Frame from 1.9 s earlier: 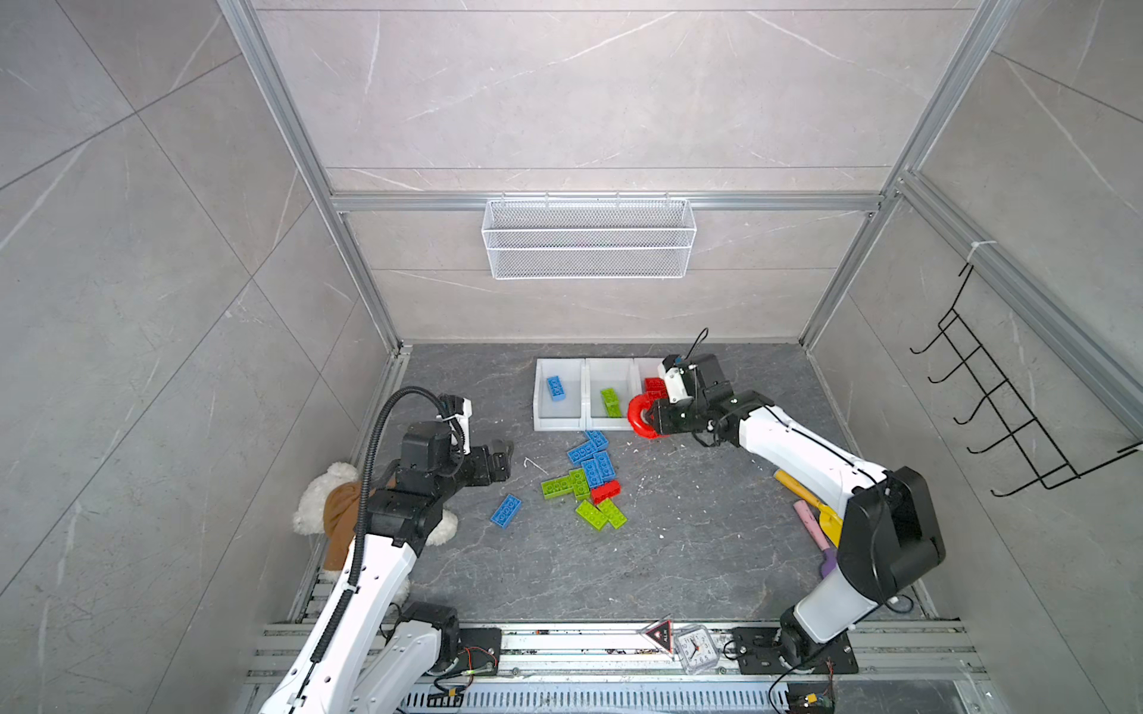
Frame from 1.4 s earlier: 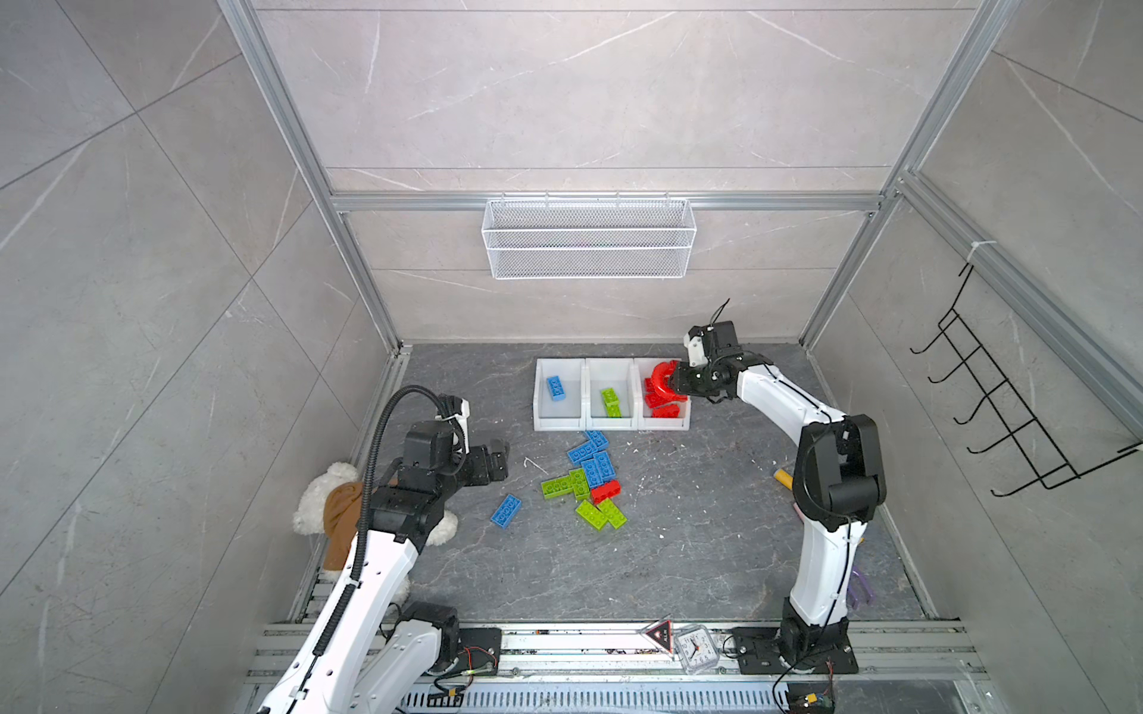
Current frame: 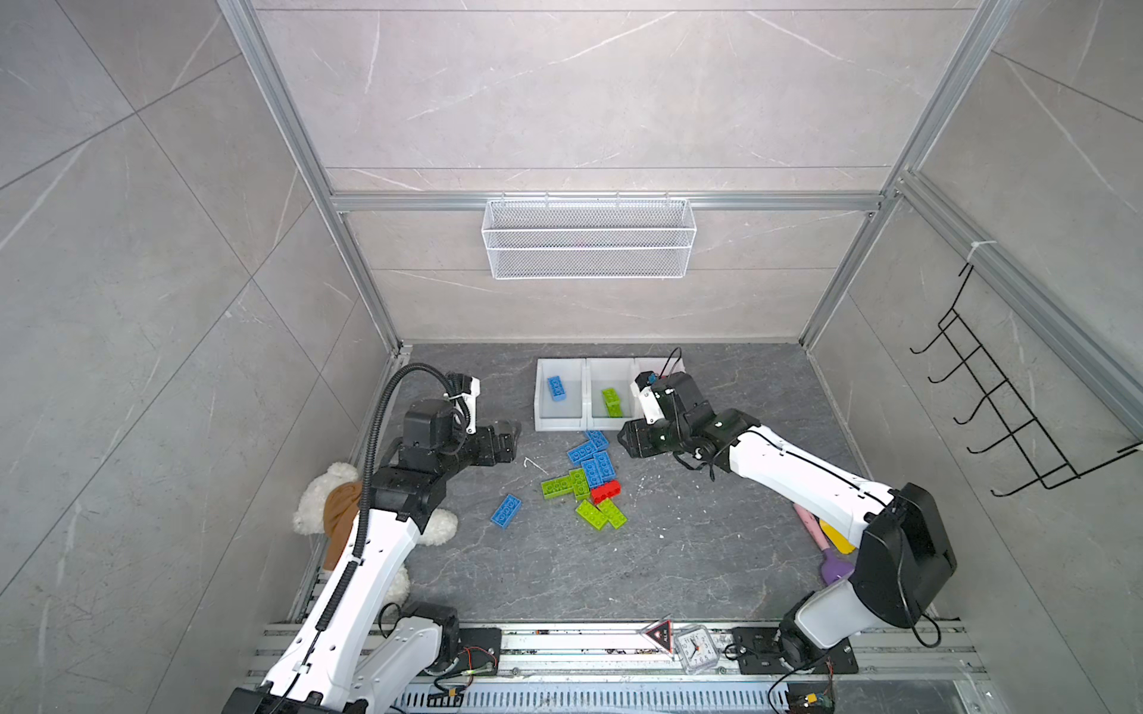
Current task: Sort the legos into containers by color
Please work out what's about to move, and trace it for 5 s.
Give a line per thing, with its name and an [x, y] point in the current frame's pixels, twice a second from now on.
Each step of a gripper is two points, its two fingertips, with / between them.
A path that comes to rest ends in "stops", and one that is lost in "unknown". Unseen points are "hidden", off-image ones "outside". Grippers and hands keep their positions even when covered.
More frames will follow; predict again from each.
blue lego brick: [604, 466] [604, 466] [604, 466] [609, 466] [618, 466] [616, 464] [616, 463] [590, 413] [572, 399] stops
robot's left gripper: [475, 427]/[519, 427] [467, 428]/[514, 428] [466, 427]/[513, 428] [476, 430]/[521, 431] [478, 431]/[523, 432] [478, 431]/[522, 432] [478, 431]/[522, 432] [476, 430]/[520, 430] [472, 463]/[514, 453] [474, 480]/[516, 466] [499, 498]/[542, 493]
robot's right gripper: [619, 438]/[642, 433] [593, 455]/[613, 450] [597, 462]/[614, 458] [610, 460]/[626, 457] [617, 458]/[639, 454] [610, 465]/[631, 462] [611, 462]/[625, 460] [590, 423]/[603, 422] [557, 386]/[569, 384] [558, 401]/[579, 397] [659, 404]/[699, 389]

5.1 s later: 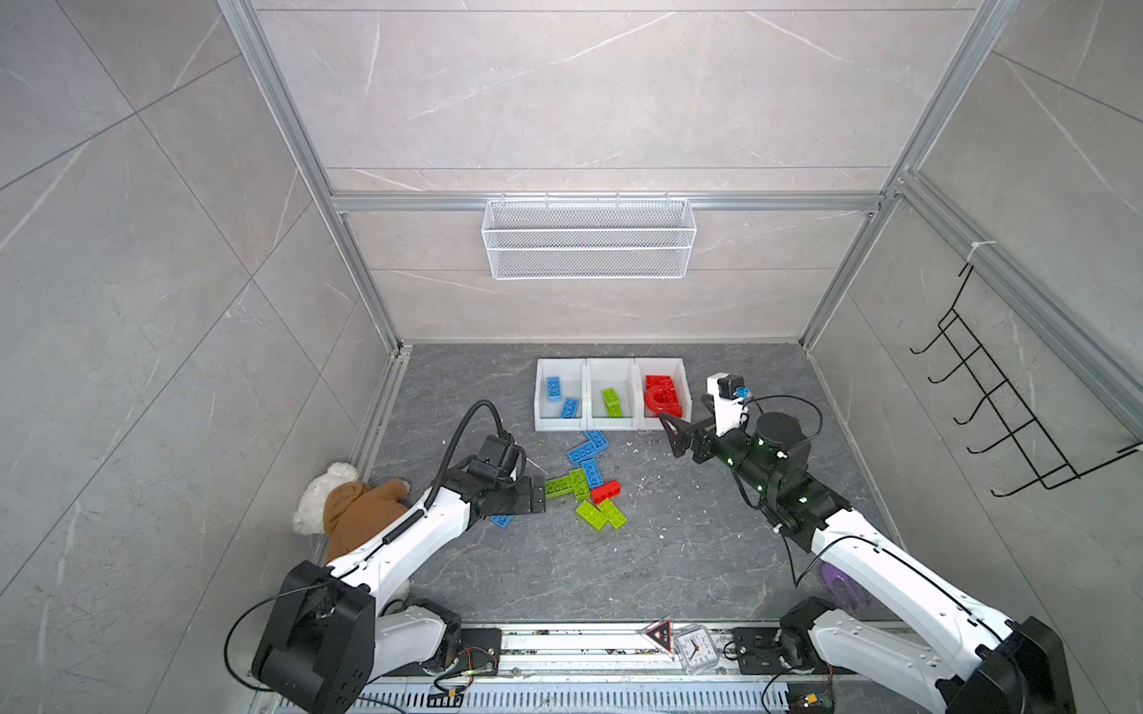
blue lego brick: [505, 511] [505, 511] [510, 512] [518, 514] hidden hidden hidden [555, 405] hidden hidden [548, 407]
robot's left gripper: [498, 500]/[542, 496] [492, 505]/[536, 501] [502, 513]/[540, 507] [510, 522]/[541, 519] [513, 517]/[527, 515] [527, 461]/[542, 460] [543, 390]/[556, 391] [549, 392]/[568, 394] [536, 406]/[563, 410] [537, 460]/[569, 471] [539, 476]/[571, 489]
robot's right gripper: [661, 415]/[701, 398] [663, 444]/[701, 421] [646, 456]/[679, 437] [641, 459]/[672, 442] stops

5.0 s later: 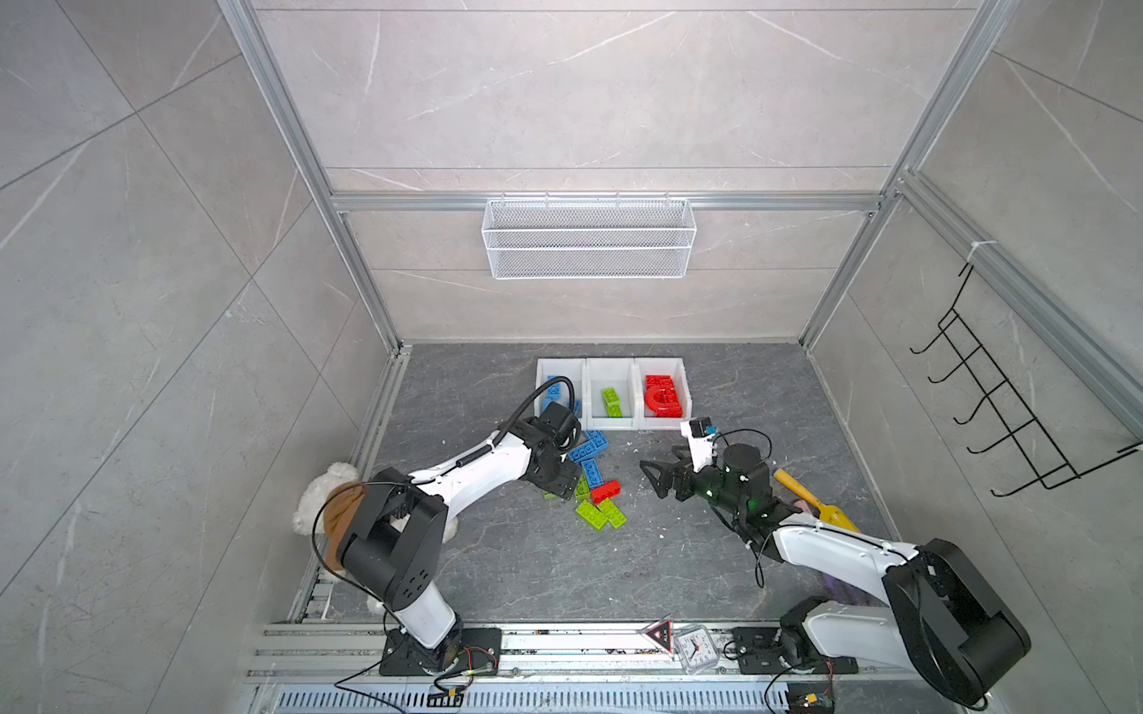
green lego brick: [557, 486] hidden hidden [556, 488] [563, 476] [587, 414] [601, 405] [616, 396] stops
robot's left gripper: [539, 476]/[571, 489] [539, 488]/[569, 504] [542, 479]/[571, 495] [551, 478]/[569, 487] [552, 475]/[565, 481] [593, 381]/[607, 387] [609, 380]/[621, 385] [602, 384]/[620, 391] [589, 381]/[615, 389] [551, 436]/[582, 438] [568, 467]/[598, 466]
robot's right gripper: [641, 463]/[672, 449] [641, 464]/[671, 450] [641, 464]/[671, 450] [642, 463]/[672, 449] [669, 446]/[706, 436] [675, 445]/[714, 438] [663, 455]/[698, 445] [661, 454]/[696, 443] [659, 457]/[693, 446] stops

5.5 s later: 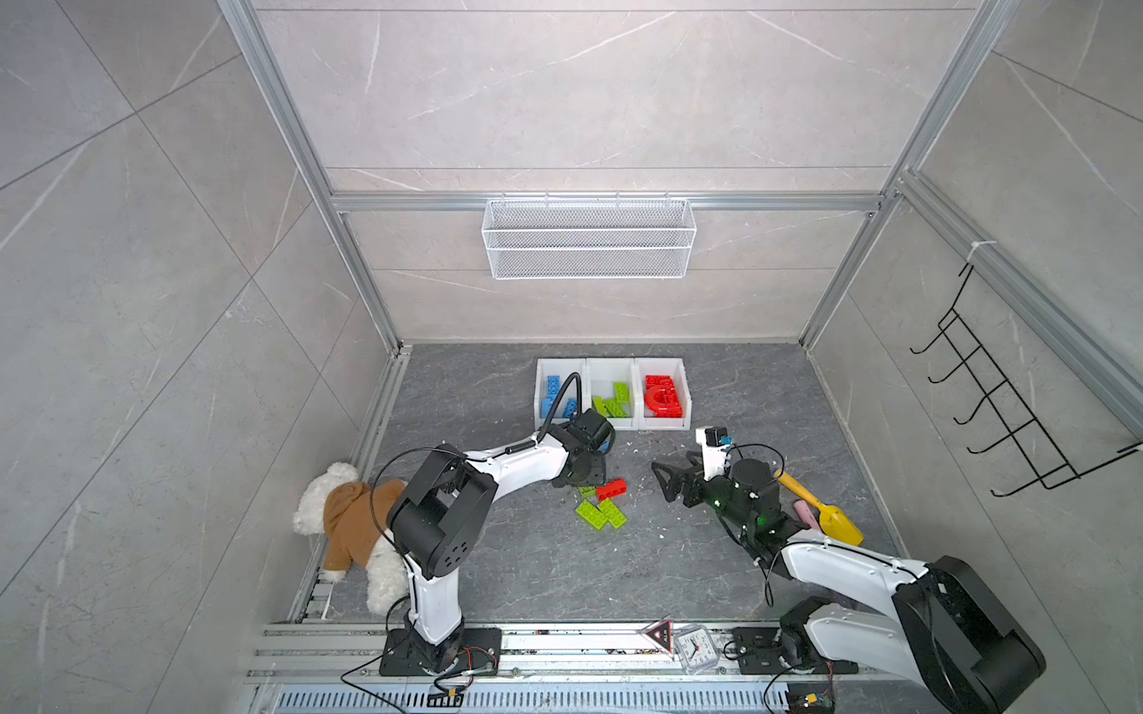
green lego brick: [584, 484] [575, 485] [569, 487] hidden hidden hidden hidden hidden [561, 477] [570, 444] hidden
robot's left gripper: [569, 477]/[597, 475] [560, 475]/[586, 475] [549, 474]/[578, 475] [553, 486]/[583, 489] [548, 492]/[578, 495] [536, 489]/[565, 492] [538, 482]/[567, 485] [543, 477]/[567, 480] [551, 475]/[565, 477] [572, 409]/[587, 412] [602, 369]/[615, 372]

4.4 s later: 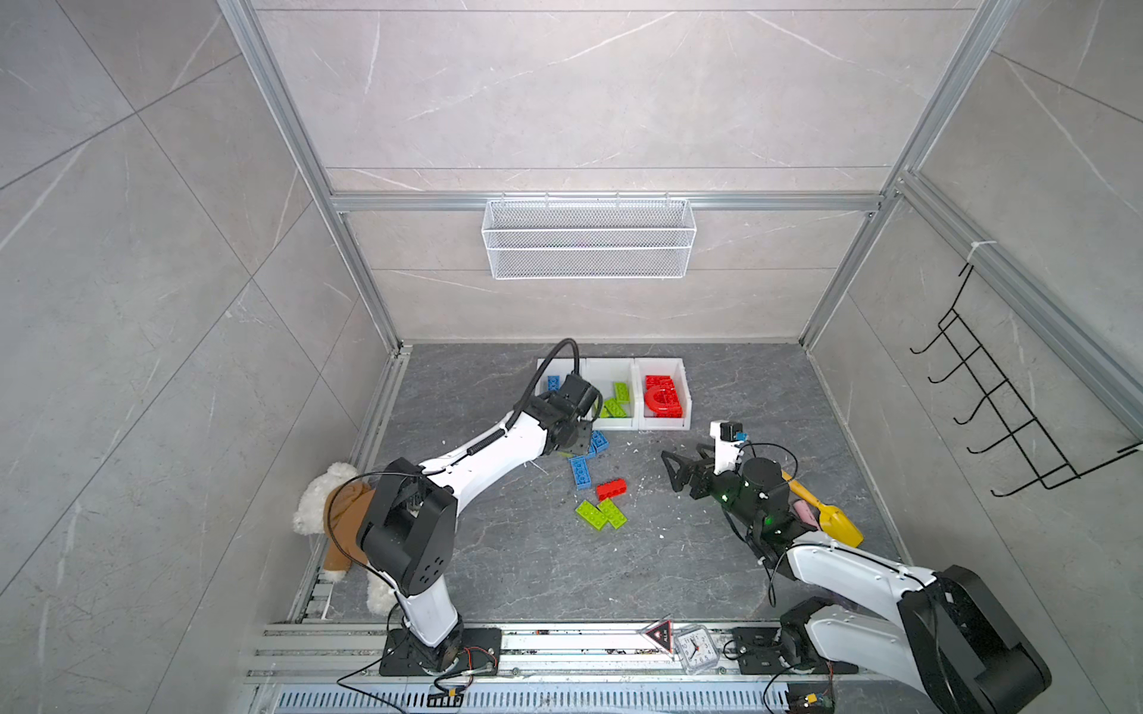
green lego brick: [570, 444] hidden [611, 396] stops
red lego brick: [611, 489] [611, 489] [611, 489] [611, 489] [611, 489] hidden hidden hidden hidden [654, 384] [654, 384]
robot's left gripper: [561, 436]/[576, 438] [604, 363]/[618, 366] [607, 380]/[619, 383] [592, 384]/[616, 389] [516, 420]/[547, 421] [469, 486]/[500, 479] [466, 496]/[497, 488] [464, 496]/[495, 488] [470, 496]/[501, 488] stops
robot's right gripper: [663, 453]/[696, 446] [669, 450]/[702, 445] [667, 452]/[700, 446] [663, 453]/[695, 447] [625, 465]/[655, 455] [597, 494]/[632, 481] [596, 497]/[630, 485] [598, 495]/[625, 485] [615, 445]/[642, 439] [646, 386]/[672, 384] [651, 381]/[683, 380]

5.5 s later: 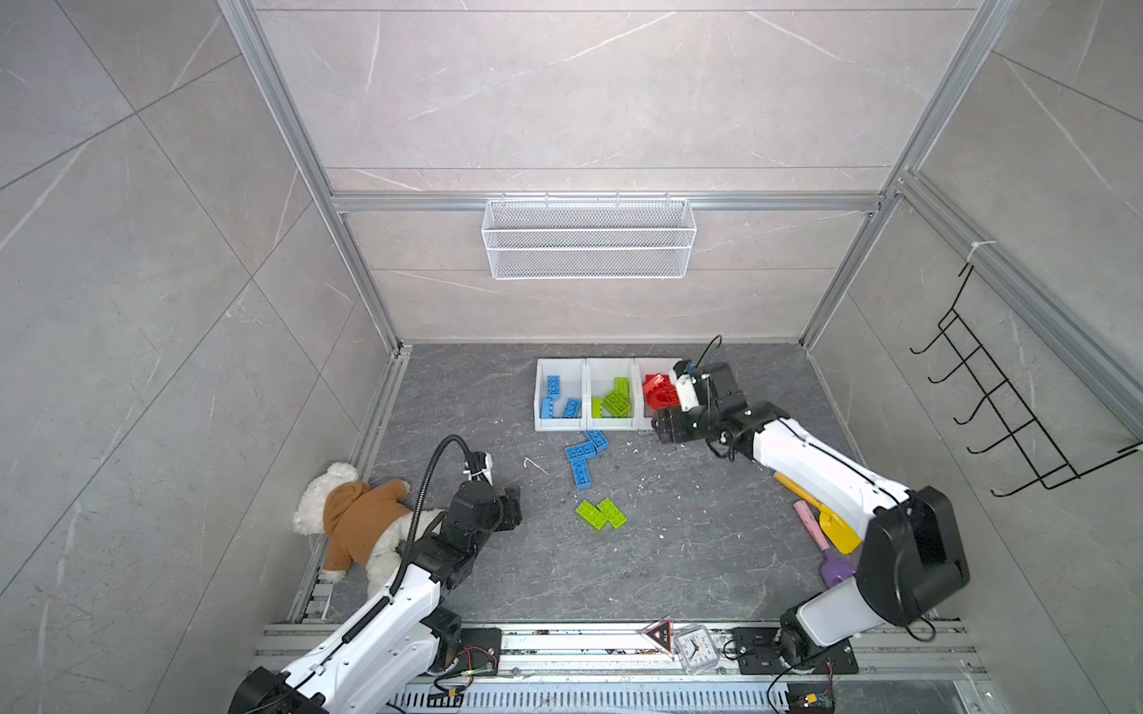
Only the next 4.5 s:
green lego brick: [613, 514] [613, 514] [613, 514] [617, 501] [627, 469] [638, 437] [632, 388] [623, 376] [608, 387] [602, 393]
robot's right gripper: [653, 424]/[684, 418] [618, 527]/[641, 507] [612, 537]/[632, 518] [608, 530]/[626, 515] [617, 516]/[629, 507] [633, 448]/[646, 443] [631, 392]/[644, 389] [618, 382]/[632, 381] [612, 384]/[633, 382] [608, 449]/[629, 438]

